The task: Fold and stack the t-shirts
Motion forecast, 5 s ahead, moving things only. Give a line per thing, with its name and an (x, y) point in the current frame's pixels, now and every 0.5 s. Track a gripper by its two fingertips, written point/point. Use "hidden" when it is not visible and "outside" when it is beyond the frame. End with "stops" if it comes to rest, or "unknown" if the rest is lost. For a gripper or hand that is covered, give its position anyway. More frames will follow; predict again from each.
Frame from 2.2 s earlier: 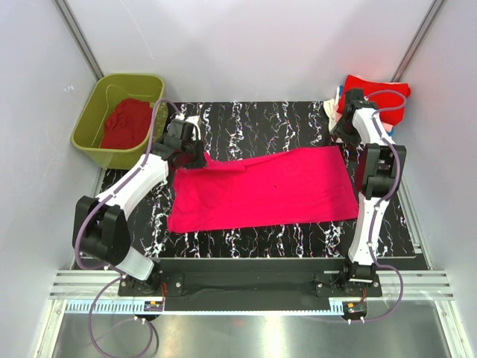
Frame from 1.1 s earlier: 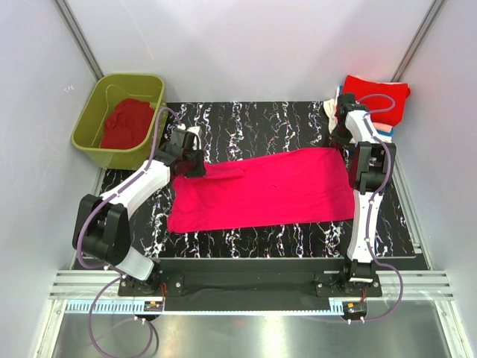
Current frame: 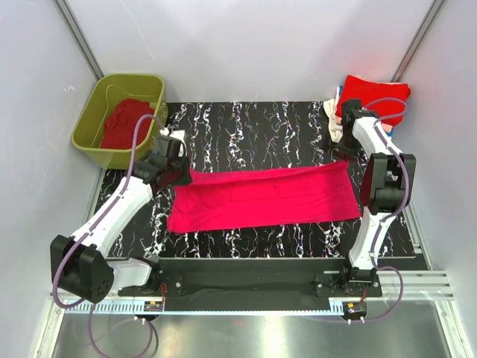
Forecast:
bright pink t-shirt: (264, 198) (262, 199) (262, 199) (262, 199) (261, 194) (257, 191) (256, 191) (256, 189) (257, 181) stops
left gripper: (192, 179)/(189, 183) (190, 183)/(188, 186) (195, 192)/(192, 184) (202, 199)/(198, 178) (222, 169)/(218, 148) (229, 134)/(222, 112) (198, 156)/(193, 134) (185, 205)/(189, 194) (186, 207)/(190, 195) (189, 214)/(196, 204) (210, 234)/(214, 225)
right gripper: (344, 159)/(348, 160) (345, 177)/(349, 178) (329, 178)/(342, 184) (310, 178)/(333, 188) (281, 185)/(300, 192) (243, 173)/(259, 175) (243, 158)/(266, 158) (243, 160)/(264, 162) (243, 149)/(262, 156) (249, 146)/(271, 156) (281, 171)/(306, 183)

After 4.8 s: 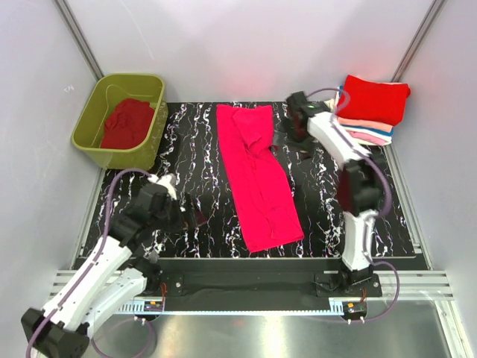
bright pink t-shirt: (259, 179) (259, 179) (259, 179) (259, 179) (253, 183) (251, 184) (250, 170) (251, 166) (251, 162) stops
left gripper: (196, 228)/(205, 221) (240, 247)/(234, 233) (256, 245)/(249, 228) (249, 246)/(248, 243) (238, 250)/(237, 247) (223, 251)/(223, 248) (224, 221)/(222, 218) (226, 198)/(226, 195) (229, 177)/(228, 174) (227, 173)/(226, 170) (227, 168)/(226, 165)
right gripper: (274, 148)/(300, 159) (297, 220)/(319, 234) (297, 225)/(309, 236) (300, 231)/(303, 234) (289, 242)/(292, 244) (287, 240)/(290, 242) (281, 210)/(284, 212) (282, 181)/(285, 184) (280, 165)/(283, 167) (278, 161)/(281, 163) (277, 156)/(280, 158)

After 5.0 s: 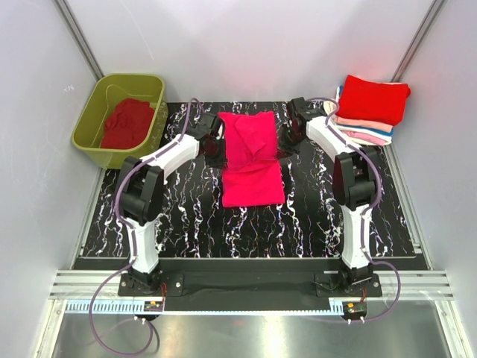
bright pink t-shirt: (250, 160) (250, 160) (250, 160) (250, 160) (250, 160) (250, 160) (250, 160) (250, 160) (251, 165) (251, 184) (252, 182)
left gripper: (227, 167)/(226, 164) (226, 155)/(221, 142) (236, 177)/(226, 160) (239, 186)/(230, 168) (235, 193)/(227, 175) (231, 201)/(228, 187) (229, 206)/(232, 198) (229, 208)/(232, 204) (231, 214)/(232, 211) (232, 226)/(233, 224) (223, 198)/(224, 196)
right gripper: (277, 156)/(279, 158) (280, 152)/(293, 158) (282, 183)/(297, 186) (281, 187)/(295, 192) (290, 182)/(303, 199) (289, 187)/(300, 202) (283, 195)/(292, 204) (281, 201)/(286, 204) (283, 206)/(286, 208) (287, 214)/(290, 216) (285, 183)/(288, 185)

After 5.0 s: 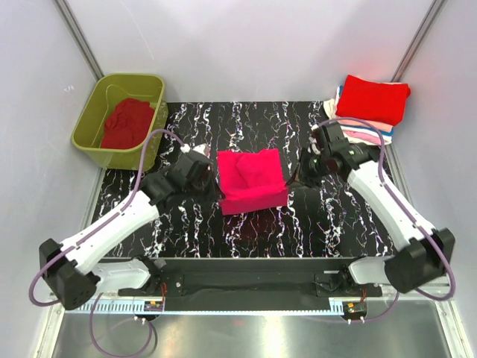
bright pink t-shirt: (252, 182) (252, 181) (253, 174) (253, 174) (252, 175) (246, 175) (242, 177) (253, 167) (266, 156) (294, 141) (319, 120)
left gripper: (223, 199)/(224, 197) (221, 179)/(224, 177) (224, 157)/(225, 154) (211, 156)/(223, 150) (208, 175)/(222, 171) (202, 183)/(215, 179) (191, 186)/(205, 183) (180, 191)/(191, 188) (169, 198)/(176, 193) (164, 202)/(171, 197) (163, 206)/(170, 199)
right gripper: (285, 184)/(288, 186) (284, 164)/(287, 167) (279, 142)/(283, 144) (279, 143)/(296, 152) (273, 175)/(291, 183) (267, 183)/(286, 190) (273, 173)/(290, 183) (278, 154)/(289, 162) (285, 134)/(290, 138) (305, 116)/(309, 118) (331, 96)/(335, 98)

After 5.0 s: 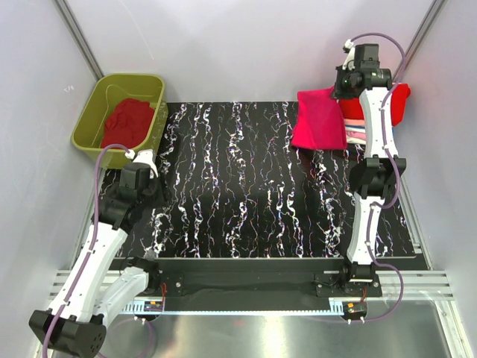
bright pink t-shirt: (320, 120) (343, 103) (365, 89) (369, 91) (374, 92) (372, 93) (369, 96) (371, 98) (374, 98) stops
right gripper: (332, 95)/(335, 98) (361, 81)/(364, 84) (389, 68)/(392, 72) (395, 75)/(397, 78) (399, 81)/(402, 85) (392, 87)/(397, 93) (386, 97)/(394, 110) (400, 90)/(410, 105) (429, 72)/(438, 85) (352, 114)/(363, 123) (257, 169)/(271, 174)

